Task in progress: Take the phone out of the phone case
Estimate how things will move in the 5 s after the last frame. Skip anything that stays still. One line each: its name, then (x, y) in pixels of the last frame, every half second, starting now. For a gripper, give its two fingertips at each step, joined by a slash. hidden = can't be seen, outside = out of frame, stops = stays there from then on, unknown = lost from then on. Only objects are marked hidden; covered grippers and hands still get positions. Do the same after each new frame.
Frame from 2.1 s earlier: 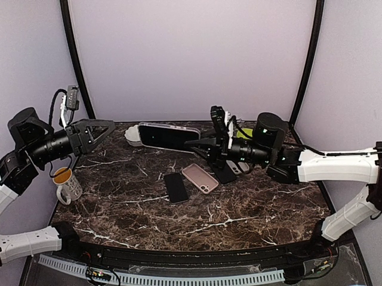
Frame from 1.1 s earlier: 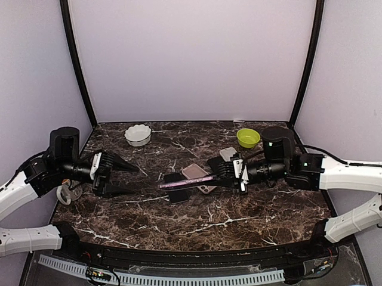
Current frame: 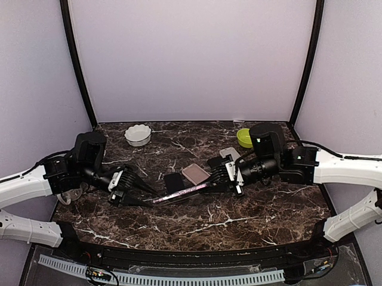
phone in clear case: (181, 194) (180, 195) (179, 198) (178, 201) (175, 205) (173, 210) (172, 215) (170, 212) (168, 209) (170, 201) (170, 184)
robot's left gripper: (157, 194)/(152, 206) (157, 200)/(155, 206) (155, 200)/(152, 205) (153, 205)/(151, 210) (152, 208)/(149, 213) (151, 209)/(148, 214) (149, 214)/(146, 218) (145, 212)/(144, 216) (148, 202)/(146, 212) (148, 191)/(147, 203) (145, 182)/(146, 201)
robot's right gripper: (200, 192)/(199, 188) (200, 193)/(198, 189) (197, 194)/(196, 190) (195, 199)/(194, 195) (193, 203)/(191, 199) (192, 205)/(190, 201) (189, 213)/(187, 209) (184, 213)/(182, 209) (178, 214)/(178, 210) (172, 205)/(172, 200) (182, 188)/(183, 183)

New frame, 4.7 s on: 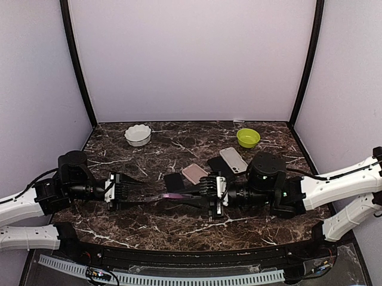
phone in clear case: (171, 197) (169, 173) (166, 148) (163, 127) (159, 128) (156, 130) (154, 139) (154, 148) stops
robot's left gripper: (146, 184)/(146, 203) (145, 184)/(146, 203) (140, 165)/(143, 183) (130, 147)/(133, 163) (133, 149)/(133, 160) (134, 152)/(134, 160) (135, 158)/(135, 162) (141, 158)/(141, 177) (140, 171)/(138, 190) (142, 174)/(140, 183) (141, 174)/(140, 181)
robot's right gripper: (175, 199)/(175, 194) (186, 174)/(187, 169) (190, 134)/(191, 131) (193, 119)/(193, 115) (189, 118)/(189, 115) (186, 121)/(186, 118) (186, 123)/(185, 120) (181, 139)/(181, 136) (185, 135)/(184, 132) (182, 142)/(181, 138) (180, 137)/(180, 134)

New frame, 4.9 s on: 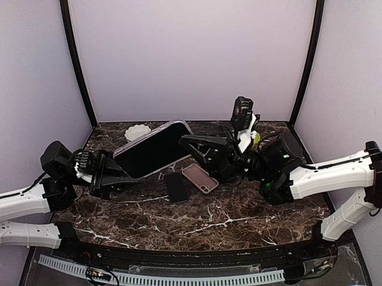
phone in clear case: (154, 150) (153, 150) (155, 157) (161, 147) (156, 149) (154, 148) (152, 145) (150, 145) (150, 146) stops
robot's left gripper: (141, 174)/(140, 181) (142, 177)/(142, 182) (146, 166)/(147, 169) (145, 168)/(142, 192) (143, 164)/(140, 180) (141, 168)/(139, 179) (142, 168)/(140, 180) (142, 167)/(141, 176) (143, 166)/(141, 179) (142, 169)/(141, 176) (141, 172)/(141, 178)
robot's right gripper: (181, 138)/(181, 135) (177, 135)/(177, 133) (175, 143)/(175, 142) (184, 125)/(184, 123) (175, 135)/(175, 132) (173, 135)/(173, 133) (175, 127)/(175, 125) (172, 130)/(172, 127) (173, 134)/(173, 132) (173, 133)/(173, 131) (173, 136)/(173, 134)

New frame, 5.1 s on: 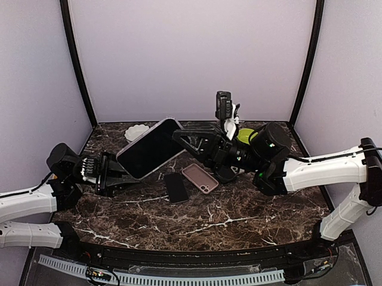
phone in clear case: (151, 149) (149, 181) (160, 163) (158, 150) (154, 137) (152, 138) (150, 139) (147, 140) (146, 142) (146, 144) (151, 144)
robot's left gripper: (141, 172)/(141, 178) (143, 160)/(145, 172) (144, 174)/(141, 195) (145, 160)/(141, 176) (142, 159)/(140, 170) (141, 157)/(140, 166) (139, 159)/(138, 164) (136, 163)/(136, 169) (136, 166)/(135, 172) (136, 167)/(136, 174) (132, 156)/(135, 174)
robot's right gripper: (173, 136)/(173, 134) (167, 160)/(166, 158) (190, 143)/(189, 140) (178, 137)/(178, 134) (178, 127)/(178, 123) (175, 128)/(175, 125) (173, 127)/(173, 124) (168, 125)/(168, 124) (166, 126)/(166, 125) (165, 127)/(165, 127) (169, 125)/(170, 125)

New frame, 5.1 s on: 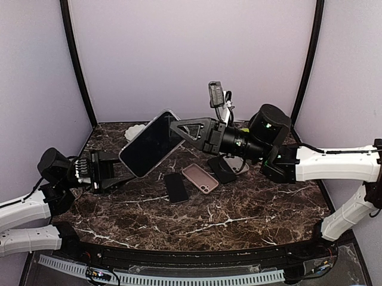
phone in clear case: (152, 144) (160, 157) (168, 170) (164, 169) (162, 169) (160, 175) (159, 180) (158, 180) (157, 177) stops
robot's left gripper: (132, 156)/(134, 174) (135, 174)/(133, 191) (142, 179)/(139, 194) (143, 182)/(139, 195) (143, 186)/(140, 194) (140, 194)/(137, 201) (138, 201)/(136, 207) (143, 190)/(136, 209) (143, 191)/(137, 208) (143, 193)/(140, 203) (143, 192)/(142, 199)
robot's right gripper: (171, 126)/(171, 125) (178, 142)/(178, 140) (179, 154)/(179, 151) (174, 154)/(173, 151) (173, 155)/(172, 152) (169, 162)/(167, 159) (168, 166)/(166, 163) (164, 170)/(162, 167) (164, 160)/(163, 156) (165, 162)/(164, 158) (166, 164)/(164, 160)

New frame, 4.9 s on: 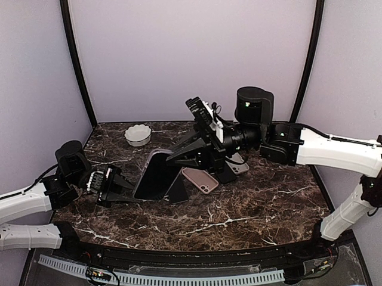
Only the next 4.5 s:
phone in clear case: (159, 175) (157, 177) (155, 178) (167, 167) (166, 169) (162, 167) (162, 166) (167, 171) (169, 181) (171, 192)
robot's left gripper: (144, 192)/(142, 199) (142, 193)/(141, 199) (139, 194)/(138, 199) (133, 169)/(133, 192) (130, 168)/(126, 191) (134, 173)/(129, 192) (132, 175)/(130, 184) (132, 180)/(128, 188) (130, 195)/(124, 202) (133, 199)/(129, 205)
robot's right gripper: (166, 163)/(165, 159) (163, 166)/(162, 163) (162, 163)/(160, 161) (177, 160)/(176, 155) (183, 162)/(181, 157) (178, 158)/(177, 153) (179, 160)/(177, 155) (185, 170)/(182, 164) (184, 188)/(180, 182) (186, 196)/(183, 190)

